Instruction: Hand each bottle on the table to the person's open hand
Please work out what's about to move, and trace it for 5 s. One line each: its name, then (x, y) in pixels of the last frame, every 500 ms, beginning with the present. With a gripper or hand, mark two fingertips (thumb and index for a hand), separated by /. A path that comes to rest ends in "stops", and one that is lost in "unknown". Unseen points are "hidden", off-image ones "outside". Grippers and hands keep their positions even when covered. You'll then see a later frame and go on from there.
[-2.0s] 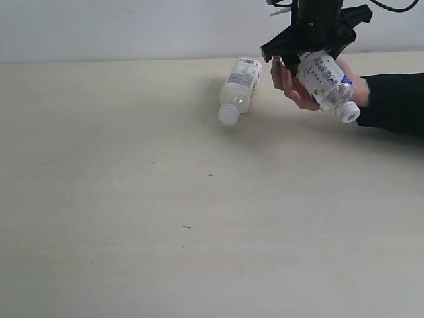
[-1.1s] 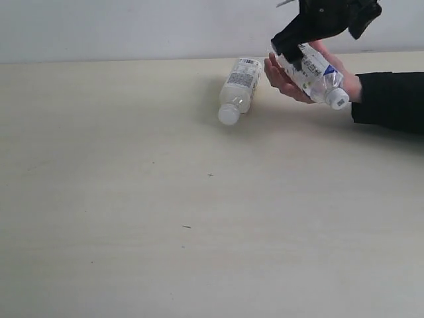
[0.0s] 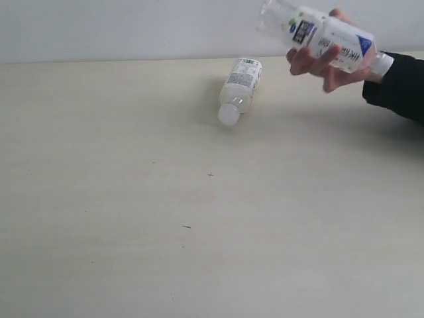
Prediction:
person's hand: (335, 11)/(291, 53) outside outside outside outside outside (297, 42)/(257, 67) (297, 40)/(258, 66) (297, 40)/(261, 65) (298, 42)/(262, 65) (301, 41)/(260, 70)
robot's right gripper: outside outside outside outside outside outside outside outside (298, 26)/(299, 26) (226, 33)/(252, 34) (216, 46)/(258, 50)

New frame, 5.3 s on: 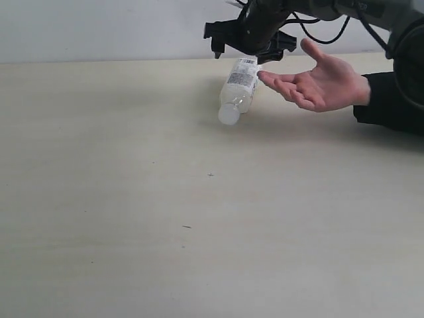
clear bottle with green and white label: (240, 89) (240, 89) (240, 89) (239, 90) (240, 85) (242, 77) (243, 69) (276, 31) (343, 49) (388, 49) (372, 27)
person's hand: (303, 41)/(258, 73) (302, 43)/(258, 76) (302, 45)/(258, 75) (301, 46)/(259, 76) (301, 47)/(260, 77) (302, 45)/(259, 77) (302, 44)/(259, 76) (304, 50)/(259, 76) (302, 49)/(259, 75) (301, 47)/(260, 75) (298, 55)/(260, 80)
robot's right gripper: (219, 54)/(259, 60) (222, 75)/(260, 81) (221, 74)/(259, 80) (222, 74)/(258, 80) (224, 86)/(260, 90) (227, 85)/(255, 89) (226, 61)/(256, 63) (240, 20)/(274, 18) (304, 15)/(347, 6) (354, 66)/(397, 60) outside

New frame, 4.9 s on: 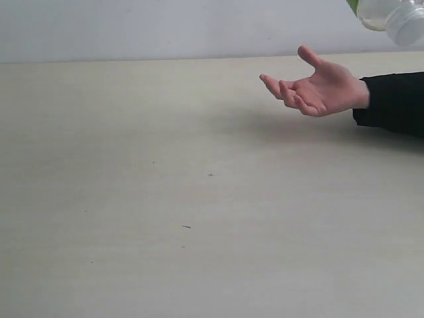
clear bottle with green and white label: (386, 8) (318, 103) (318, 104) (319, 105) (319, 100) (317, 93) hidden hidden hidden hidden hidden
person's hand: (301, 48)/(260, 76) (288, 81)/(260, 97) (286, 82)/(265, 88) (286, 81)/(267, 86) (289, 76)/(269, 80) (295, 72)/(270, 76) outside outside outside outside outside
robot's right gripper: outside (294, 98)/(326, 95) (293, 99)/(325, 97) (293, 102)/(326, 99) (283, 105)/(333, 102) (329, 16)/(368, 12) outside stops

